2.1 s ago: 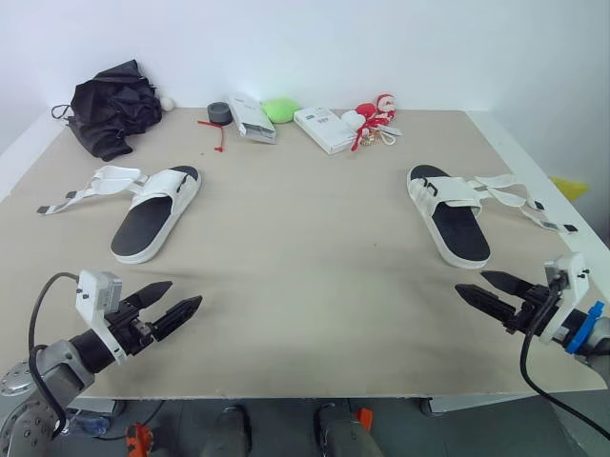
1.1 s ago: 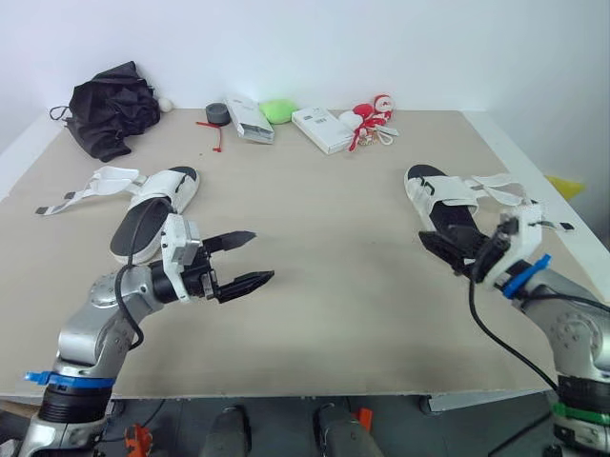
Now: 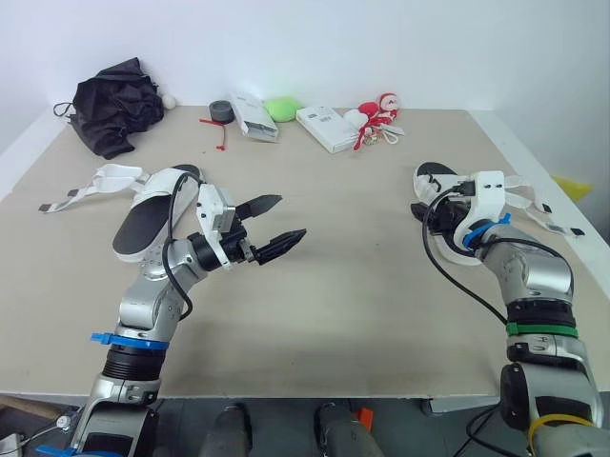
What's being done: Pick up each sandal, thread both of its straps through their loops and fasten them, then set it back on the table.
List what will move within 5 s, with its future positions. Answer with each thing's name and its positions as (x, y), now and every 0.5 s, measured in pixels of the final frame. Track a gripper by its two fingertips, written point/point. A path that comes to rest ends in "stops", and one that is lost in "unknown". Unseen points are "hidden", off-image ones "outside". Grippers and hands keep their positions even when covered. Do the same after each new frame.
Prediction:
white sandal with black insole: (452, 211) (447, 209) (441, 207) (411, 223) (362, 249) (324, 271) (325, 275) stops
left gripper: (282, 197)/(307, 230) (269, 197)/(294, 228) (256, 197)/(281, 226) (252, 216)/(272, 239) (253, 247)/(264, 260) (257, 272)/(261, 277) (272, 272)/(272, 278) (278, 278)/(276, 284) (277, 284)/(274, 288) stops
right gripper: (411, 207)/(435, 203) (410, 203)/(431, 198) (408, 199)/(427, 192) (385, 221)/(402, 214) (347, 262)/(361, 253) (316, 295)/(329, 285) (316, 301)/(329, 290) (315, 304)/(329, 292) (330, 308)/(333, 287) (344, 287)/(342, 264) (331, 247)/(338, 237)

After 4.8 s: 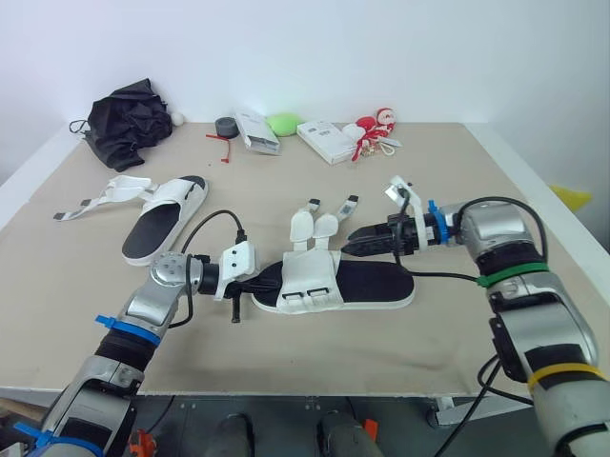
white sandal with black insole: (328, 279) (328, 279) (329, 279) (329, 280) (331, 280) (335, 282) (339, 284) (342, 286) (347, 289) stops
left gripper: (280, 285)/(277, 288) (279, 287)/(276, 290) (280, 288)/(277, 291) (280, 289)/(277, 292) (281, 290)/(278, 293) (285, 291)/(282, 295) (288, 291)/(286, 295) (292, 292)/(289, 295) (296, 292)/(293, 296) (299, 292)/(296, 296) (302, 293)/(299, 297)
right gripper: (341, 249)/(348, 237) (315, 243)/(324, 236) (313, 219)/(322, 218) (310, 196)/(319, 199) (308, 180)/(317, 187) (310, 193)/(315, 199) (314, 221)/(316, 226) (334, 253)/(335, 265) (377, 256)/(374, 286) (409, 348)/(404, 305) (366, 328)/(376, 305)

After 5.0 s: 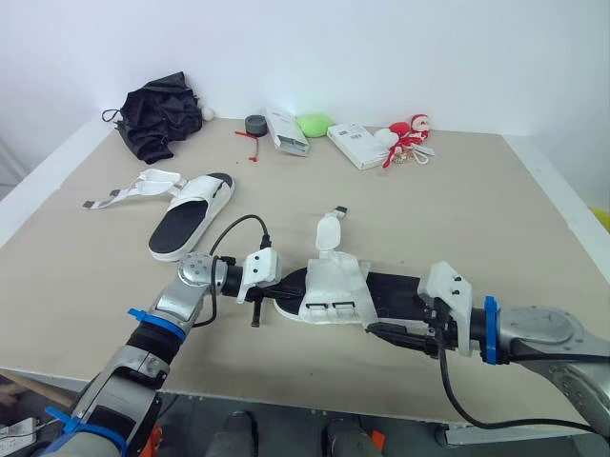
right gripper: (366, 328)/(376, 305) (365, 358)/(372, 327) (372, 363)/(377, 331) (357, 370)/(364, 337) (347, 363)/(353, 338) (339, 349)/(343, 336) (329, 307)/(335, 307) (325, 278)/(331, 281) (325, 282)/(331, 284) (327, 283)/(333, 285) (330, 289)/(336, 292)

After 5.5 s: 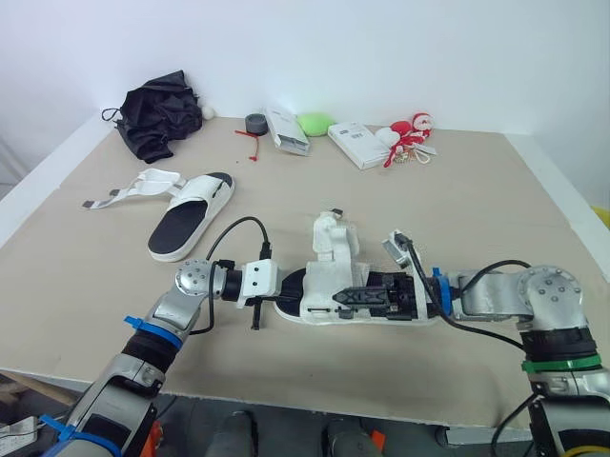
right gripper: (332, 297)/(338, 300) (330, 285)/(337, 288) (329, 273)/(335, 276) (327, 269)/(334, 271) (326, 286)/(334, 284) (325, 300)/(334, 294) (372, 338)/(379, 316) (356, 345)/(365, 326) (344, 348)/(347, 341) (338, 337)/(342, 332) (322, 276)/(325, 271)

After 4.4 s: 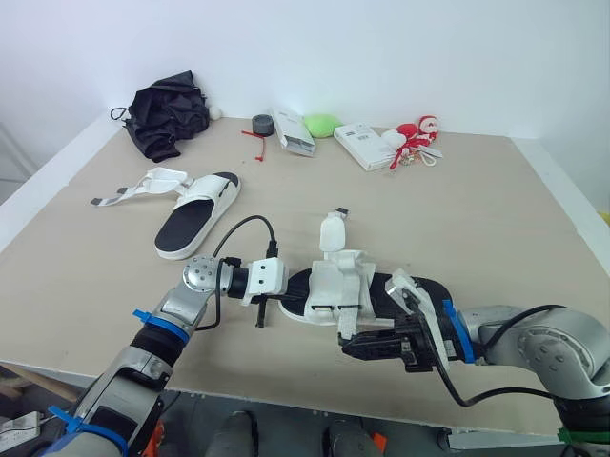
right gripper: (341, 349)/(345, 344) (326, 288)/(329, 283) (326, 251)/(328, 246) (318, 234)/(318, 228) (316, 226)/(318, 222) (338, 233)/(341, 237) (361, 220)/(368, 226) (355, 215)/(363, 221) (349, 213)/(357, 219) (344, 222)/(349, 223) (341, 225)/(344, 222)

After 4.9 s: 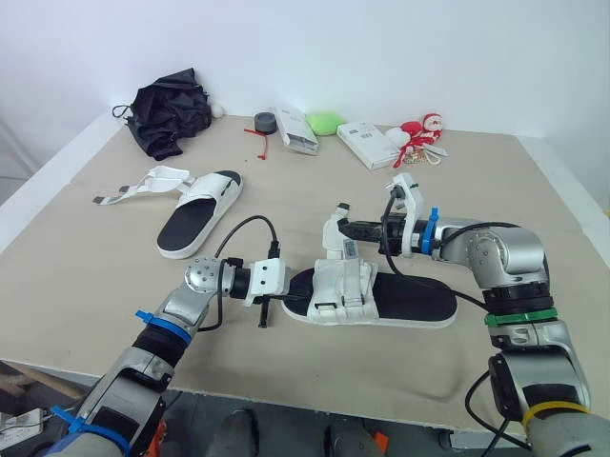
white sandal with black insole: (364, 292) (361, 284) (359, 277) (357, 277) (357, 278) (358, 281) (360, 287) (362, 296) stops
right gripper: (339, 229)/(342, 226) (346, 209)/(350, 210) (350, 195)/(354, 199) (341, 206)/(344, 208) (339, 227)/(342, 226) (359, 231)/(364, 234) (377, 240)/(387, 237) (373, 262)/(389, 254) (357, 234)/(369, 233) (333, 216)/(342, 219) (313, 208)/(321, 211)

